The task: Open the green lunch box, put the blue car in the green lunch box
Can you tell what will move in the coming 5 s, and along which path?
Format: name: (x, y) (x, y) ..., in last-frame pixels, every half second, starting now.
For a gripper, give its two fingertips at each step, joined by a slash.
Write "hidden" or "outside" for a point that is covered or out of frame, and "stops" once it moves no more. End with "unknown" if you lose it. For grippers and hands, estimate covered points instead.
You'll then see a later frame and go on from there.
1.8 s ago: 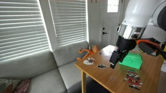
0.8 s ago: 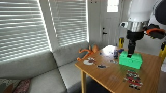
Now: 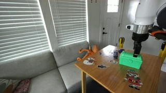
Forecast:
green lunch box: (131, 60) (131, 60) (131, 60) (131, 59) (130, 60) (128, 60) (127, 61) (127, 61) (127, 61) stops
gripper: (135, 49)/(135, 56) (133, 50)/(133, 58) (132, 52)/(132, 58) (131, 52)/(131, 58) (131, 52)/(131, 57) (130, 53)/(128, 56) (129, 54)/(127, 55) (129, 53)/(127, 55) (130, 54)/(129, 58) stops

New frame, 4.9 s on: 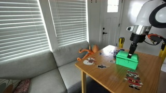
green lunch box: (127, 60) (126, 58) (125, 58) (125, 58) (122, 57) (123, 58) stops
gripper: (130, 54)/(129, 57) (129, 53)/(128, 55) (129, 54)/(127, 53) (129, 54)/(127, 53) (127, 54)/(125, 51) (128, 56)/(126, 52) (129, 55)/(127, 51) stops

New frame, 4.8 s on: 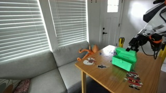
green lunch box: (125, 59) (123, 58) (121, 58) (120, 58) stops
gripper: (129, 56)/(128, 52) (127, 56)/(126, 51) (126, 55)/(125, 51) (124, 56)/(124, 51) (124, 56)/(123, 51) (124, 57)/(123, 52) (125, 58)/(125, 52) (125, 58)/(126, 52) (125, 58)/(125, 51) stops

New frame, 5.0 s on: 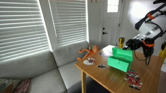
green lunch box: (120, 59) (121, 58) (121, 58) (121, 59) (121, 60) (121, 60) (121, 60) (121, 60) (121, 61) (121, 61) (120, 63)

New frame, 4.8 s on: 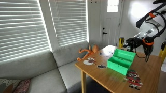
green lunch box: (121, 62) (120, 65) stops
gripper: (125, 57)/(125, 48) (127, 55)/(126, 48) (128, 52)/(126, 45) (128, 53)/(127, 46) (132, 51)/(131, 48) (132, 47)/(133, 47) (127, 44)/(130, 47) (120, 42)/(123, 47) (119, 44)/(123, 49) (120, 46)/(124, 50) (120, 48)/(123, 51)

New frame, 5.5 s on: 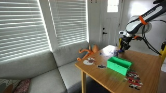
blue toy car: (121, 51) (121, 48) (122, 43) (122, 44) (120, 48) (120, 52) (120, 56) (120, 59) hidden hidden hidden
gripper: (121, 49)/(123, 51) (121, 48)/(123, 49) (122, 42)/(124, 44) (122, 43)/(124, 44) (121, 46)/(123, 48) (119, 52)/(121, 55) (120, 55)/(122, 58) (121, 58)/(122, 61) (121, 56)/(122, 61) (120, 51)/(121, 56) (124, 44)/(125, 49)

